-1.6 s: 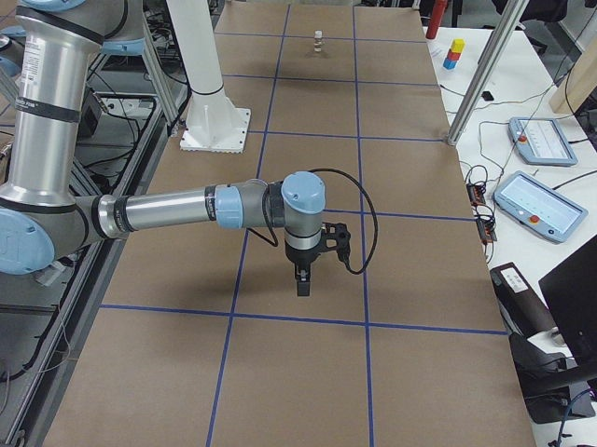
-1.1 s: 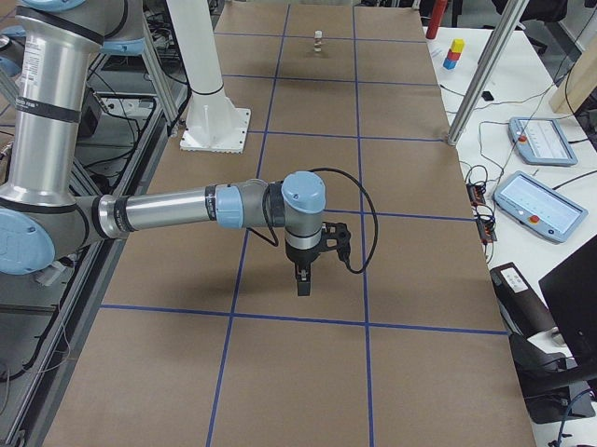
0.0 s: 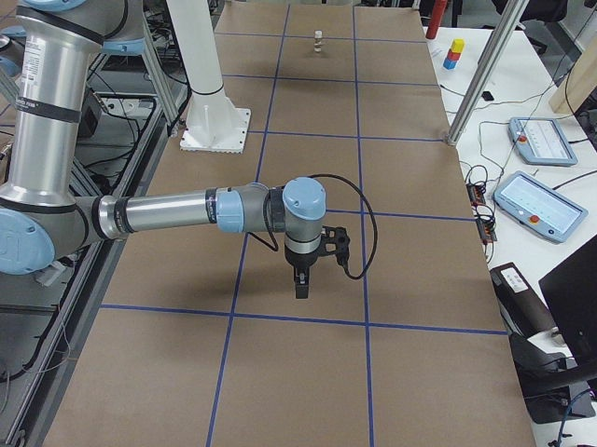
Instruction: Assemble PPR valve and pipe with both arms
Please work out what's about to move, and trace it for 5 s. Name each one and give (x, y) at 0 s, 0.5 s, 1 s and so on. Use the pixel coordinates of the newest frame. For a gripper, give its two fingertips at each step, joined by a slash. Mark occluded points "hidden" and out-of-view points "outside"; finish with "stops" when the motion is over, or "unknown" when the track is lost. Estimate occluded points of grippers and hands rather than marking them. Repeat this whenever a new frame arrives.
white PPR valve: (318, 41) (318, 41) (318, 41) (318, 41) (318, 41) (318, 41) (322, 46) (329, 55) (336, 64) (338, 83) (338, 108)
robot's left gripper: outside/(322, 6) (324, 13)/(320, 21) (322, 27)/(318, 35) (317, 32)/(313, 40) (317, 34)/(314, 40) (318, 35)/(315, 41) (318, 37)/(316, 40) (326, 36)/(324, 39) (339, 54)/(339, 57) (334, 85)/(334, 90) (337, 104)/(337, 109)

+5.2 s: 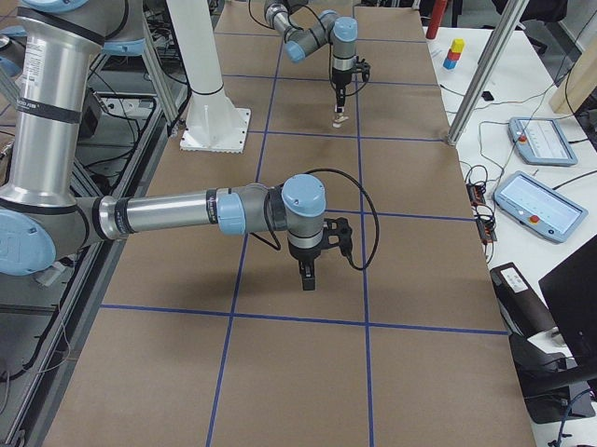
robot's left gripper: (338, 109)/(338, 114) (338, 117)/(338, 122) (336, 119)/(337, 124) (336, 120)/(336, 125) (336, 120)/(336, 125) (337, 121)/(337, 126) (337, 121)/(337, 127) (338, 117)/(338, 128) (336, 104)/(336, 115) (330, 82)/(330, 92) (332, 68)/(330, 78)
robot's right gripper: (304, 255)/(308, 286) (304, 255)/(308, 286) (304, 255)/(308, 285) (304, 255)/(308, 286) (304, 255)/(308, 285) (304, 255)/(308, 285) (304, 255)/(308, 285) (304, 255)/(308, 285) (306, 257)/(310, 287) (305, 249)/(311, 276) (307, 234)/(312, 259)

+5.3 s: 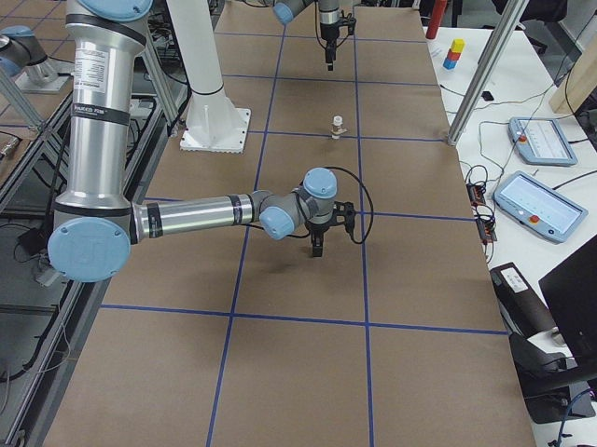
short metal pipe fitting: hidden hidden (318, 251) (318, 251) (319, 249) (320, 245) (321, 240) (331, 200) (344, 150) (340, 129) (338, 113)
robot's left gripper: (332, 63)/(330, 73) (332, 62)/(329, 72) (332, 62)/(329, 72) (332, 62)/(329, 72) (332, 62)/(329, 72) (332, 62)/(329, 72) (332, 62)/(330, 72) (332, 57)/(328, 67) (333, 49)/(329, 59) (334, 42)/(329, 53) (335, 41)/(329, 51)
robot's right gripper: (316, 229)/(317, 254) (321, 230)/(319, 254) (322, 236)/(320, 253) (321, 237)/(319, 252) (319, 237)/(318, 251) (319, 239)/(318, 250) (320, 236)/(319, 244) (341, 191)/(340, 198) (347, 138)/(345, 143) (342, 112)/(340, 117) (340, 109)/(338, 114)

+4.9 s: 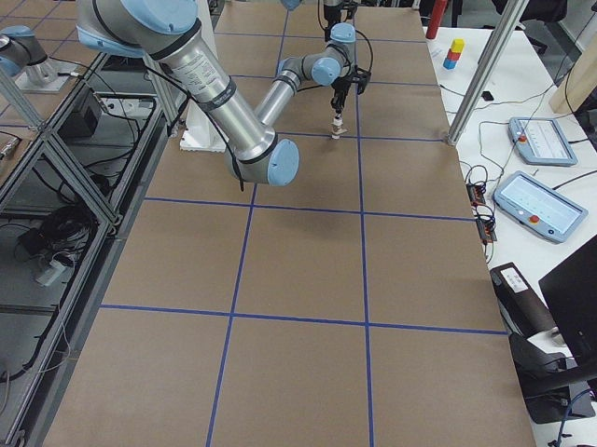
robot's left gripper: (335, 41)/(329, 51) (335, 41)/(329, 51) (335, 41)/(329, 52) (335, 41)/(329, 51) (335, 41)/(329, 51) (335, 41)/(329, 51) (335, 41)/(329, 51) (335, 41)/(329, 51) (335, 41)/(330, 51) (336, 40)/(331, 50) (339, 29)/(333, 38)
robot's right gripper: (341, 109)/(338, 114) (339, 109)/(337, 113) (340, 109)/(337, 113) (340, 109)/(338, 114) (340, 111)/(337, 115) (340, 113)/(337, 117) (339, 113)/(337, 118) (339, 113)/(337, 118) (341, 109)/(336, 118) (345, 96)/(337, 112) (346, 126)/(340, 145)

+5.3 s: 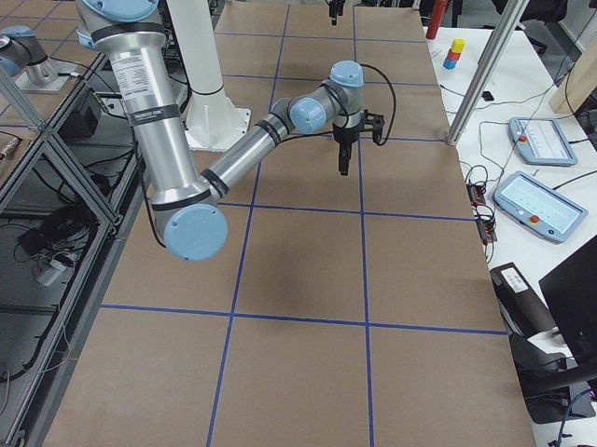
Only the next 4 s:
robot's left gripper: (338, 17)/(332, 26) (334, 3)/(327, 11) outside/(325, 7) outside/(325, 7) outside/(324, 6) outside stops
robot's right gripper: (348, 163)/(346, 184) (351, 227)/(355, 256) (347, 244)/(351, 274) (344, 246)/(348, 276) stops

